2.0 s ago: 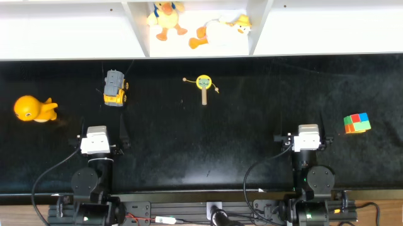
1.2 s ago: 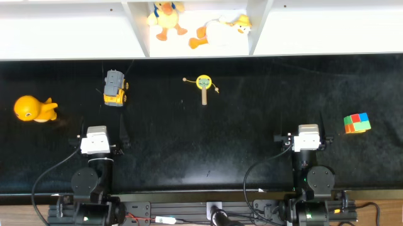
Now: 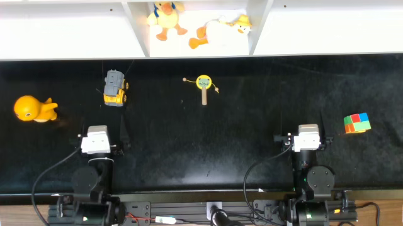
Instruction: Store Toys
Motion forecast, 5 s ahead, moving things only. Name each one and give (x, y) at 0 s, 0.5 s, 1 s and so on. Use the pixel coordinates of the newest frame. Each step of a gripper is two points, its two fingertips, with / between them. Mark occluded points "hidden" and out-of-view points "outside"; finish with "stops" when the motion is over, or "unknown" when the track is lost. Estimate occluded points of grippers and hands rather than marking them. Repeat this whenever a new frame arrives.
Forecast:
orange dinosaur toy: (35, 109) (35, 109) (35, 109) (35, 109) (34, 107) (30, 96) (30, 76) (33, 53) (34, 49) (33, 46) (32, 43)
robot's left gripper: (86, 118)/(121, 116) (62, 141)/(98, 130) (35, 129)/(67, 115) (9, 125)/(45, 113) (11, 113)/(38, 107) (23, 107)/(28, 107) (19, 80)/(22, 79) (24, 63)/(27, 62) (26, 48)/(29, 48) (23, 48)/(26, 48) (23, 44)/(26, 44)

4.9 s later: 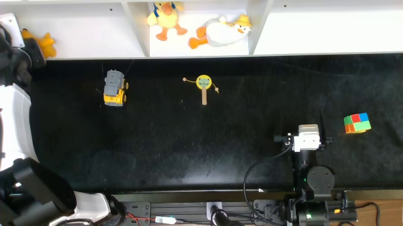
yellow and grey toy truck: (115, 89) (115, 89) (115, 89) (115, 89) (115, 89) (115, 89) (115, 89) (116, 89) (116, 89) (111, 84) (109, 60)
robot's left gripper: (23, 45)/(26, 44) (24, 43)/(27, 42) (28, 39)/(32, 38) (12, 39)/(48, 32) (11, 39)/(47, 31) (7, 60)/(45, 50) (77, 94)/(110, 91) (103, 89)/(129, 89) (109, 89)/(125, 90) (101, 88)/(119, 89) (96, 60)/(115, 60)

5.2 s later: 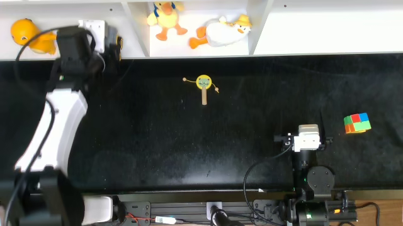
yellow and grey toy truck: (109, 45) (113, 32) stops
robot's left gripper: (99, 46)/(117, 47) (97, 39)/(128, 40) (81, 88)/(116, 88) (83, 114)/(119, 112) (88, 116)/(123, 116) stops
robot's right gripper: (283, 113)/(320, 111) (283, 113)/(320, 111) (283, 113)/(320, 111) (283, 113)/(320, 111) (283, 113)/(320, 111) (283, 113)/(320, 111) (260, 121)/(290, 118) (209, 98)/(240, 95) (192, 100)/(221, 95) (199, 98)/(214, 95) (209, 98)/(213, 98)

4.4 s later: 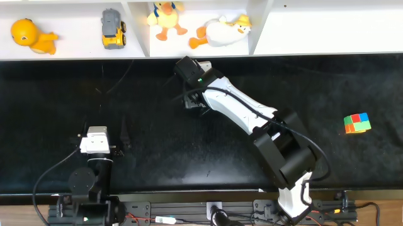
yellow rattle drum: hidden hidden hidden (294, 39) (286, 30) (279, 23) stops
robot's right gripper: (196, 99)/(217, 95) (207, 98)/(210, 98) (265, 105)/(268, 105) (299, 80)/(302, 81) (288, 35)/(292, 35) (278, 34)/(285, 34) (274, 49)/(293, 50) (289, 117)/(325, 121) (288, 115)/(324, 119) (317, 124)/(351, 127) (355, 126)/(390, 131)

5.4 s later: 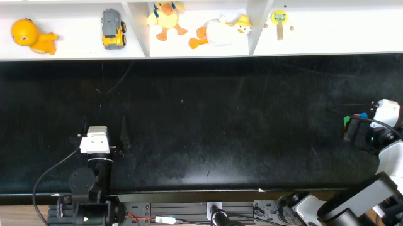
multicoloured puzzle cube: (357, 123) (357, 123) (357, 121) (363, 80) (367, 51) (358, 34) (350, 29) stops
robot's right gripper: (348, 127)/(379, 131) (349, 124)/(370, 128) (353, 123)/(367, 126) (351, 87)/(368, 88) (365, 55)/(381, 58) (353, 33)/(382, 38) (337, 65)/(369, 71) (304, 87)/(338, 87) (286, 114)/(320, 115) (292, 111)/(328, 114) (292, 111)/(328, 114)

